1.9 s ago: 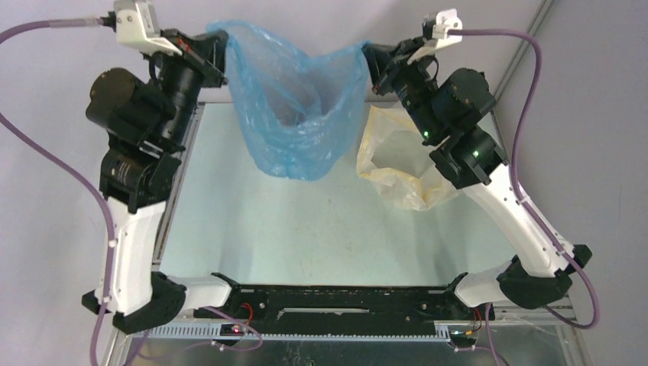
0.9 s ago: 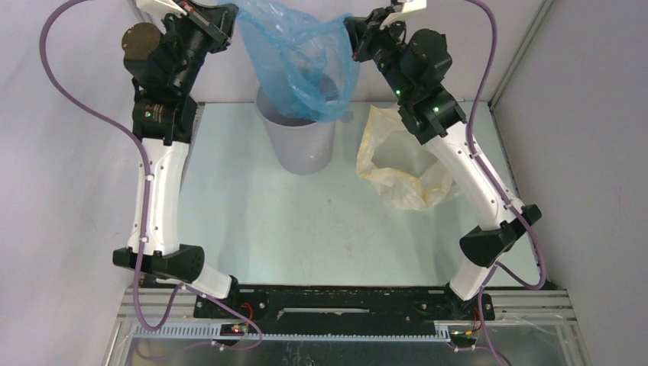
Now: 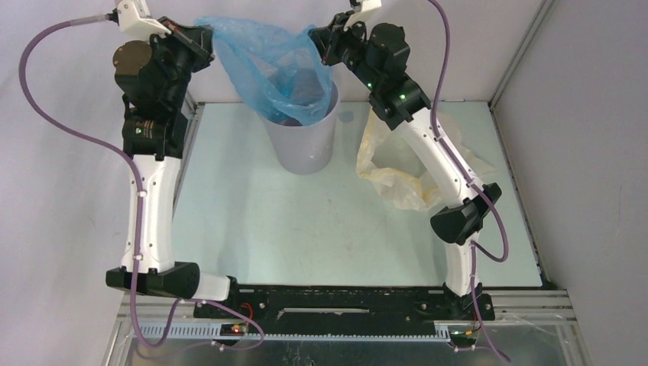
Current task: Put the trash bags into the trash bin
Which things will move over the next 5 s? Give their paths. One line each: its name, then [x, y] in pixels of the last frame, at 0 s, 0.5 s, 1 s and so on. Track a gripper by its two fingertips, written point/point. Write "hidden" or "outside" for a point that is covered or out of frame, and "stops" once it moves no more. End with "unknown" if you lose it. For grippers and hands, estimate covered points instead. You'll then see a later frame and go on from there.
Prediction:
blue plastic trash bag: [277, 66] [290, 76] [293, 85] [292, 96] [289, 100] [289, 103] [290, 104] [290, 104] [291, 106] [293, 111] [291, 113]
robot's left gripper: [210, 26]/[210, 26] [236, 46]/[236, 46] [238, 54]/[238, 54] [243, 69]/[243, 69] [243, 79]/[243, 79] [247, 86]/[247, 86] [250, 90]/[250, 90] [246, 90]/[246, 90] [244, 111]/[244, 111] [247, 130]/[247, 130] [244, 126]/[244, 126]
robot's right gripper: [310, 31]/[310, 31] [338, 36]/[338, 36] [342, 43]/[342, 43] [341, 57]/[341, 57] [337, 70]/[349, 69] [293, 96]/[323, 87] [295, 94]/[325, 87] [311, 106]/[319, 104] [332, 124]/[340, 121] [343, 133]/[346, 132] [319, 120]/[336, 114]

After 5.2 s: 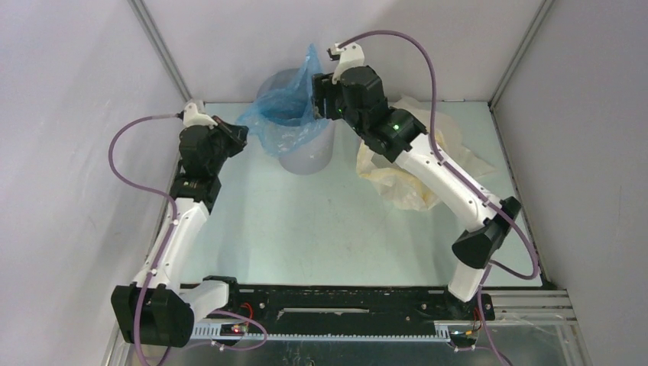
blue plastic trash bag: [291, 113] [289, 114] [289, 111] [295, 112] [299, 111] [300, 109] stops
robot's left gripper: [246, 127]/[246, 127] [248, 132]/[248, 132] [247, 131]/[247, 131] [246, 131]/[246, 131] [247, 134]/[247, 134] [254, 125]/[254, 125] [255, 124]/[255, 124] [260, 121]/[260, 121] [260, 120]/[260, 120] [259, 121]/[259, 121] [262, 130]/[262, 130]
robot's right gripper: [312, 99]/[336, 93] [301, 106]/[325, 98] [324, 117]/[333, 114] [341, 129]/[349, 126] [343, 131]/[347, 130] [345, 123]/[348, 122] [345, 121]/[350, 121] [355, 118]/[369, 116] [337, 102]/[354, 101] [332, 102]/[349, 105] [326, 103]/[339, 105]

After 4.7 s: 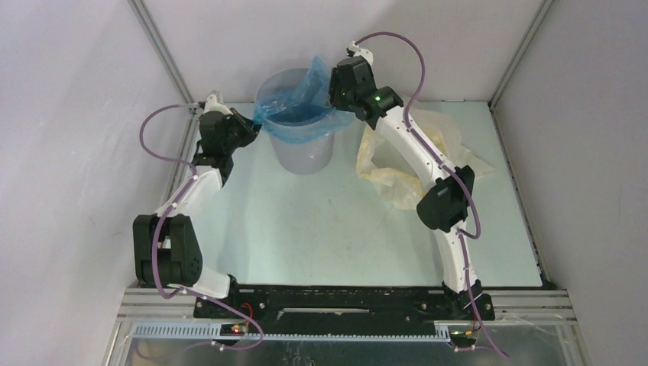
blue plastic trash bag: [305, 110] [304, 115] [320, 126] [331, 158] [332, 184] [330, 187] [329, 187] [328, 184] [327, 182] [326, 180] [322, 177]
light grey trash bin: [300, 118] [296, 121] [313, 132] [326, 163] [330, 185] [327, 189] [327, 189] [326, 188] [324, 187] stops
robot's left gripper: [260, 123]/[260, 123] [261, 129]/[261, 129] [271, 140]/[272, 140] [255, 168]/[273, 160] [243, 171]/[266, 167] [285, 155]/[309, 173] [310, 150]/[339, 168] [318, 157]/[344, 171] [325, 156]/[326, 156] [316, 136]/[316, 136] [302, 130]/[302, 130]
robot's right gripper: [329, 99]/[345, 101] [331, 105]/[336, 105] [347, 108]/[349, 108] [366, 148]/[369, 148] [369, 161]/[371, 161] [360, 164]/[370, 163] [362, 164]/[387, 160] [377, 176]/[398, 171] [381, 186]/[395, 185] [370, 179]/[382, 180] [365, 181]/[374, 182]

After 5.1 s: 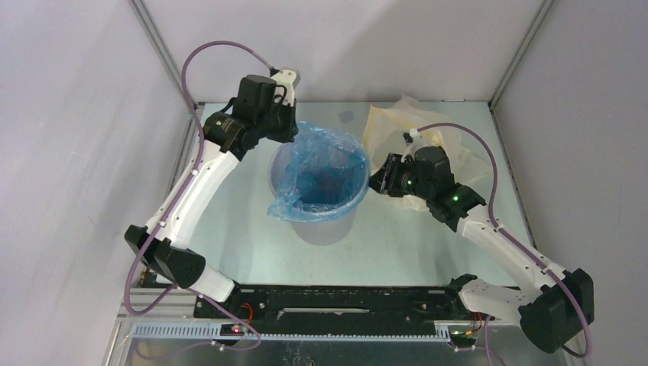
robot's left gripper: [296, 130]/[297, 130] [267, 113]/[294, 116] [275, 117]/[302, 118] [269, 143]/[299, 147] [265, 168]/[296, 176] [267, 171]/[286, 175] [260, 168]/[262, 169] [260, 165]/[260, 165] [265, 169]/[265, 169] [272, 187]/[272, 187] [271, 185]/[271, 185]
robot's right gripper: [367, 181]/[374, 182] [367, 182]/[375, 182] [371, 173]/[391, 169] [356, 139]/[369, 130] [331, 130]/[341, 114] [316, 127]/[321, 116] [319, 117]/[319, 117] [320, 109]/[320, 109] [320, 114]/[320, 114] [321, 133]/[321, 133] [325, 141]/[325, 141]

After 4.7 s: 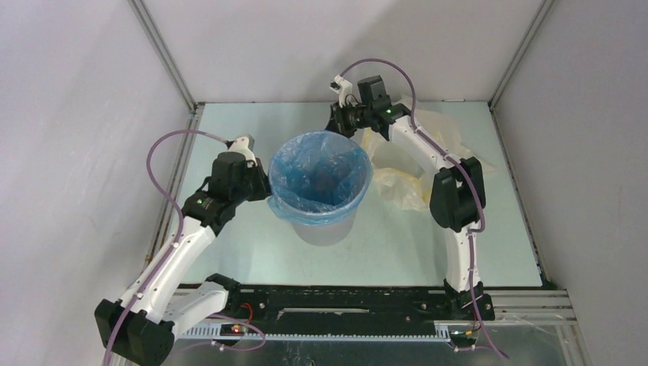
robot's left gripper: [273, 183]/[273, 183] [270, 189]/[270, 189] [258, 190]/[263, 189] [249, 202]/[260, 199] [261, 210]/[271, 208] [271, 214]/[283, 211] [274, 215]/[286, 211] [270, 216]/[284, 211] [272, 225]/[286, 220] [252, 220]/[268, 212] [236, 202]/[255, 195]
robot's right gripper: [322, 138]/[322, 138] [327, 149]/[327, 149] [346, 125]/[355, 122] [379, 152]/[395, 149] [365, 198]/[383, 194] [349, 210]/[365, 205] [347, 212]/[363, 208] [344, 209]/[360, 207] [345, 217]/[362, 216] [364, 206]/[382, 202] [372, 159]/[372, 159]

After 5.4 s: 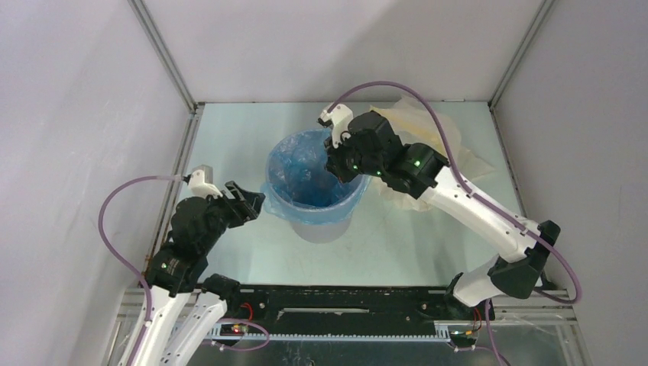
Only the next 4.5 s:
robot's left gripper: [244, 200]/[263, 194] [255, 204]/[273, 199] [256, 202]/[274, 197] [260, 207]/[278, 201] [261, 206]/[278, 201] [260, 204]/[277, 199] [263, 206]/[279, 200] [259, 206]/[276, 200] [240, 207]/[258, 198] [231, 205]/[251, 196]
robot's right gripper: [326, 166]/[326, 166] [370, 157]/[383, 152] [366, 171]/[378, 170] [360, 177]/[370, 178] [366, 176]/[378, 176] [365, 155]/[376, 156] [352, 166]/[361, 169] [373, 156]/[387, 159] [356, 141]/[356, 141] [314, 169]/[314, 169]

